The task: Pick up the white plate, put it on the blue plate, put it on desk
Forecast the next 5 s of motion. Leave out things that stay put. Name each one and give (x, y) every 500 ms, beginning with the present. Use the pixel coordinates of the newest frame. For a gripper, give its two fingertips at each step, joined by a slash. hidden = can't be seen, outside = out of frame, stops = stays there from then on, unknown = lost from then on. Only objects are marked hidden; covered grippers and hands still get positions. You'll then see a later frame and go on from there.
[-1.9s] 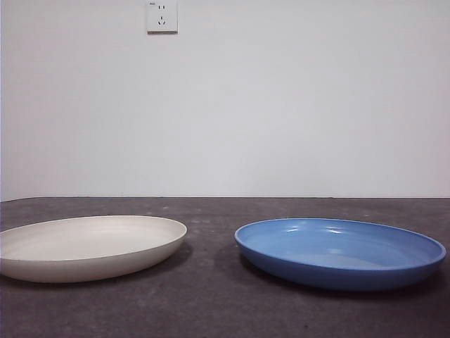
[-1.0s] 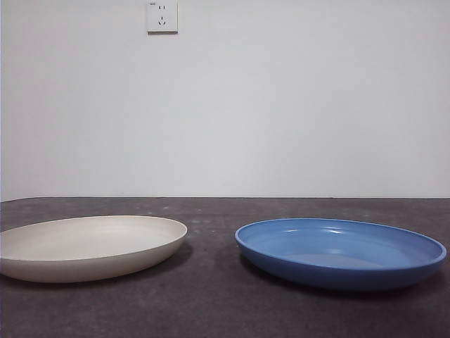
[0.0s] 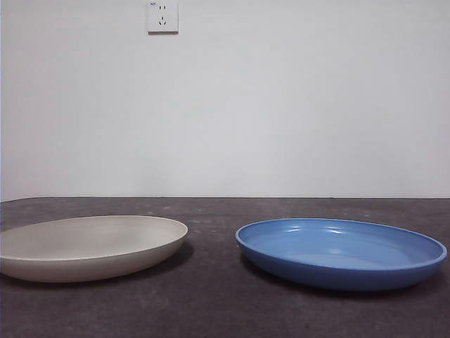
white plate: (89, 249) (89, 249) (89, 249) (89, 249) (89, 249) (89, 249) (89, 249) (89, 249) (91, 249) (92, 249) (96, 237)
left gripper: outside outside outside (65, 29)/(1, 97) (58, 108)/(0, 161) (55, 163)/(0, 204) (57, 197)/(0, 230) (53, 215)/(1, 235) (34, 231)/(2, 233) (21, 240)/(3, 234) (21, 242)/(10, 239)

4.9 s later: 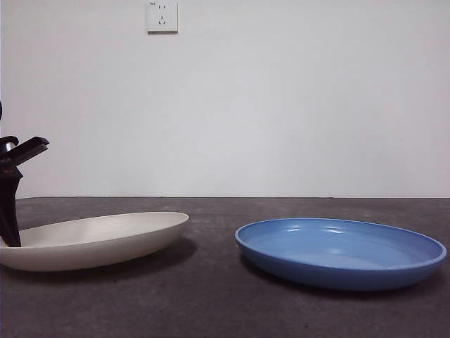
white plate: (92, 242) (120, 206) (187, 173) (286, 170) (335, 211) (341, 230) (339, 236) (337, 241) stops
left gripper: (18, 248)/(7, 244) (47, 203)/(34, 202) (111, 167)/(98, 168) (201, 164)/(189, 167) (245, 198)/(233, 199) (252, 215)/(239, 211) (267, 208)/(237, 215) (282, 186)/(228, 210) (262, 124)/(198, 160) (250, 20)/(188, 72) outside

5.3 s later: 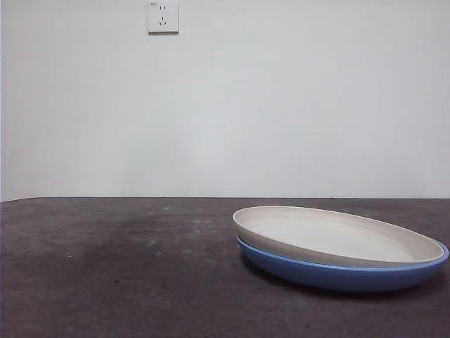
white plate: (337, 241) (337, 241) (337, 241) (337, 241) (337, 241) (337, 241) (337, 241) (337, 241) (336, 237) (326, 228) (255, 199)
blue plate: (342, 256) (342, 256) (342, 256) (342, 256) (342, 256) (342, 256) (342, 256) (342, 256) (341, 251) (331, 239) (260, 210)
right gripper: outside outside outside outside (377, 106)/(448, 151) (365, 179)/(435, 221) (355, 205)/(419, 239) (375, 226)/(416, 238) (399, 238)/(417, 234) (398, 227)/(416, 222) (330, 198)/(347, 191)

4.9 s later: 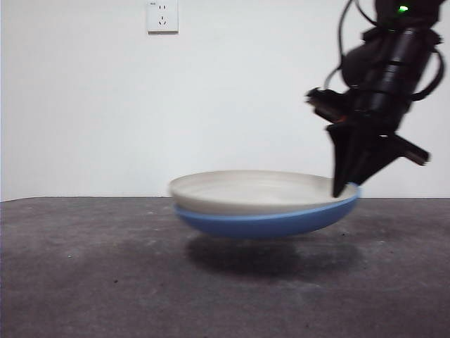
white plate: (262, 198) (207, 207) (213, 230) (217, 236) stops
blue plate: (266, 208) (212, 220) (218, 243) (222, 248) stops
right gripper: (336, 196)/(353, 189) (288, 207)/(303, 200) (293, 234)/(309, 227) (291, 217)/(346, 232) (320, 100)/(391, 126) (352, 10)/(425, 43) outside outside outside outside outside

